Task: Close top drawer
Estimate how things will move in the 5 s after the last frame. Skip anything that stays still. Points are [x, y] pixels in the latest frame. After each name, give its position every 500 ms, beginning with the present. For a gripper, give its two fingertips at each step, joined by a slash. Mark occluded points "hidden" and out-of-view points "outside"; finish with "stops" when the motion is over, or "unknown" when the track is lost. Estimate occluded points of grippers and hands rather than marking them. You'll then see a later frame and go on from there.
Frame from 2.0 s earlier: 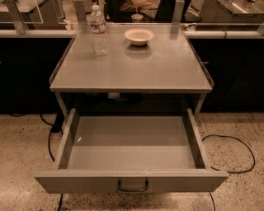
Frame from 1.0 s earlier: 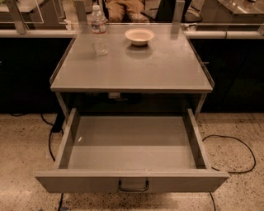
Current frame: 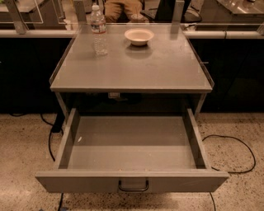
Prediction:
robot gripper with yellow fingers: outside outside outside outside outside outside outside [248, 191]/[259, 209] [237, 197]/[248, 209] [231, 199]/[243, 209] [226, 202]/[238, 209]

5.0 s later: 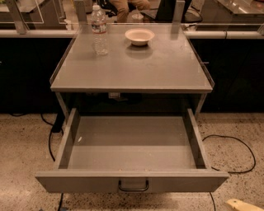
grey drawer with black handle: [132, 150] [132, 150] [132, 150] [132, 150] [132, 150] [132, 149] [132, 144] [132, 141] [132, 135] [132, 134] [132, 130]
robot gripper with yellow fingers: [226, 202]/[238, 209] [214, 204]/[228, 209] [203, 206]/[217, 209] [193, 203]/[209, 209] [189, 190]/[207, 209] [191, 181]/[210, 209] [189, 173]/[210, 209] [187, 168]/[210, 209] [183, 156]/[206, 209] [183, 152]/[205, 207] [181, 143]/[203, 194]

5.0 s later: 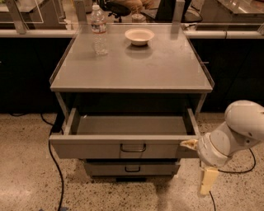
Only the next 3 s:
grey drawer with black handle: [132, 130] [132, 126] [132, 124] [132, 122] [132, 121] [132, 119] [132, 116]
robot gripper with yellow fingers: [181, 143]/[203, 194] [178, 134]/[201, 180] [175, 132]/[197, 175] [174, 131]/[194, 171] [174, 129]/[192, 169] [175, 121]/[191, 161] [174, 113]/[189, 152]

